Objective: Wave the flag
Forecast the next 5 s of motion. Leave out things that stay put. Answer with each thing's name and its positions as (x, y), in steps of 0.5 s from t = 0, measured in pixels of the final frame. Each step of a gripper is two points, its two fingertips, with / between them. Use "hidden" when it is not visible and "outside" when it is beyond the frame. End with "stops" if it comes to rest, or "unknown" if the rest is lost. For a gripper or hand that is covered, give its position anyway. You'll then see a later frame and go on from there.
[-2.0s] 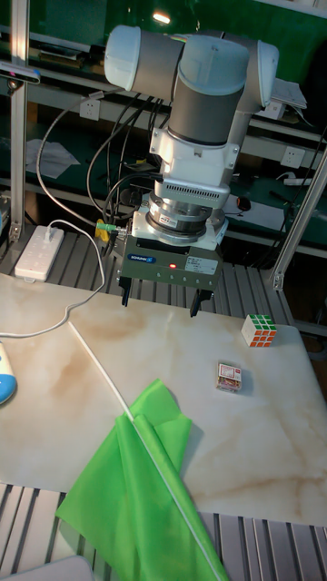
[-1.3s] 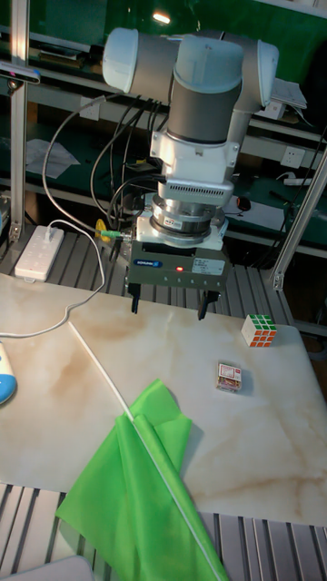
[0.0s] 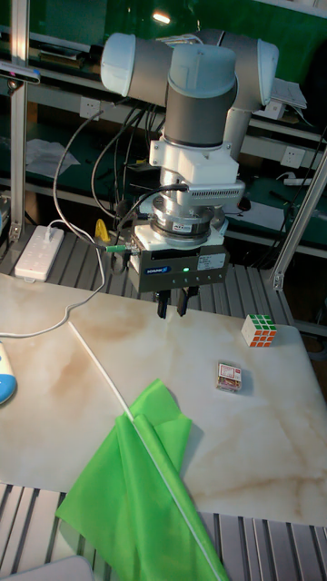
black two-finger gripper: (162, 318)/(182, 315) (159, 318)/(174, 316) (156, 319)/(166, 318) (153, 320)/(158, 318) (146, 320)/(152, 318) (146, 320)/(151, 319) (145, 320)/(150, 318) (143, 317)/(148, 315) (142, 312)/(147, 310) (139, 310)/(144, 309) (133, 312)/(138, 310)

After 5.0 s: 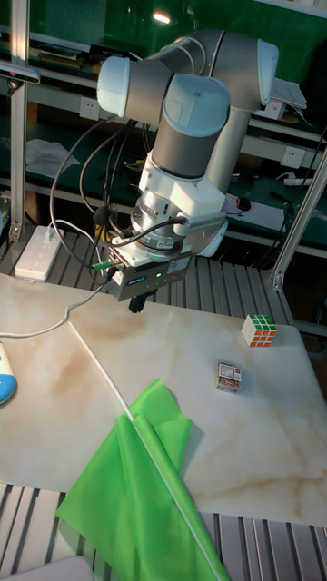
black two-finger gripper: (133, 312)/(138, 310) (123, 327)/(128, 325) (117, 344)/(122, 342) (113, 357)/(118, 355) (111, 369)/(116, 367) (111, 378)/(117, 376) (109, 383)/(121, 378) (106, 388)/(126, 380) (106, 389)/(127, 382) (105, 392)/(126, 383) (105, 393)/(127, 384)

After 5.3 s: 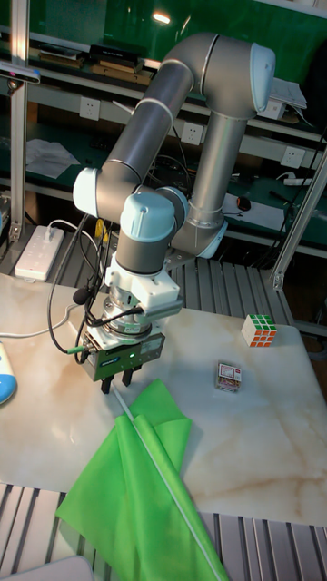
green flag with white pole: (139, 493) (139, 493) (139, 493) (139, 493) (139, 493) (141, 493) (142, 493) (142, 493) (142, 492) (144, 491) (146, 489)
black two-finger gripper: (105, 393)/(127, 385) (106, 394)/(127, 386) (108, 394)/(125, 387) (110, 393)/(123, 389) (111, 393)/(122, 389) (113, 392)/(122, 389) (114, 392)/(121, 389) (114, 391)/(121, 388) (114, 383)/(121, 381) (116, 368)/(123, 366) (120, 348)/(127, 346)

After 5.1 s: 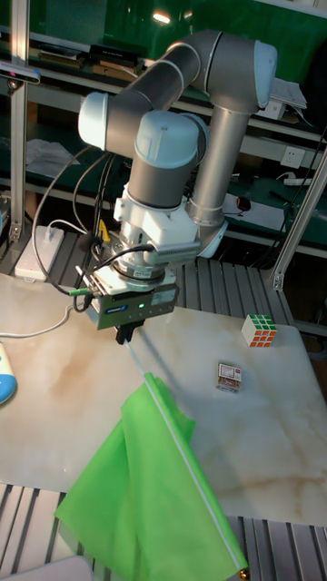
green flag with white pole: (147, 489) (150, 488) (153, 489) (155, 490) (156, 491) (155, 492) (153, 491) (154, 488) (160, 479) (170, 472) (180, 466)
black two-finger gripper: (121, 344)/(128, 342) (129, 335)/(136, 333) (133, 337)/(141, 335) (136, 342)/(144, 340) (137, 345)/(145, 343) (135, 347)/(144, 345) (133, 345)/(141, 343) (132, 331)/(140, 330) (136, 306)/(145, 305) (142, 291)/(151, 289) (148, 278)/(156, 277)

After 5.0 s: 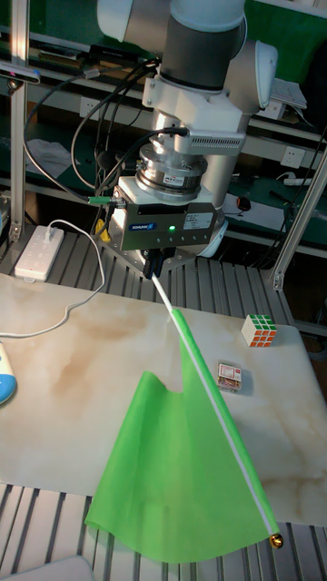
green flag with white pole: (180, 466) (182, 472) (185, 478) (185, 476) (188, 462) (192, 439) (185, 435) (181, 434) (190, 430) (204, 427) (223, 434)
black two-finger gripper: (148, 278)/(156, 277) (147, 283)/(156, 282) (146, 288)/(155, 287) (144, 279)/(153, 278) (145, 255)/(155, 255) (149, 224)/(159, 225) (136, 211)/(145, 213) (130, 207)/(139, 209) (151, 211)/(161, 212) (185, 213)/(196, 213) (208, 209)/(219, 207)

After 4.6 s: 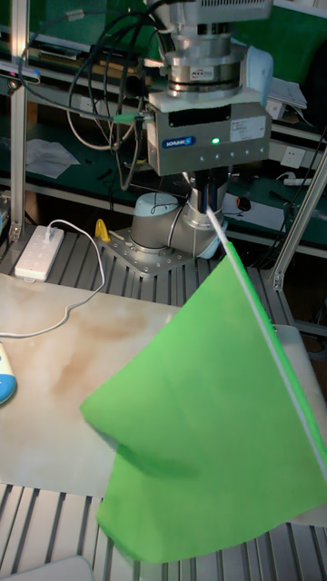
green flag with white pole: (212, 427) (226, 436) (212, 436) (187, 432) (197, 421) (194, 431) (192, 440) (181, 444) (187, 442) (197, 445) (211, 457)
black two-finger gripper: (202, 212)/(213, 211) (210, 208)/(221, 207) (176, 204)/(186, 204) (128, 198)/(138, 201) (172, 206)/(183, 206) (170, 204)/(181, 204) (169, 203)/(179, 203) (146, 206)/(156, 208) (169, 213)/(180, 214) (194, 217)/(205, 219) (210, 221)/(222, 222)

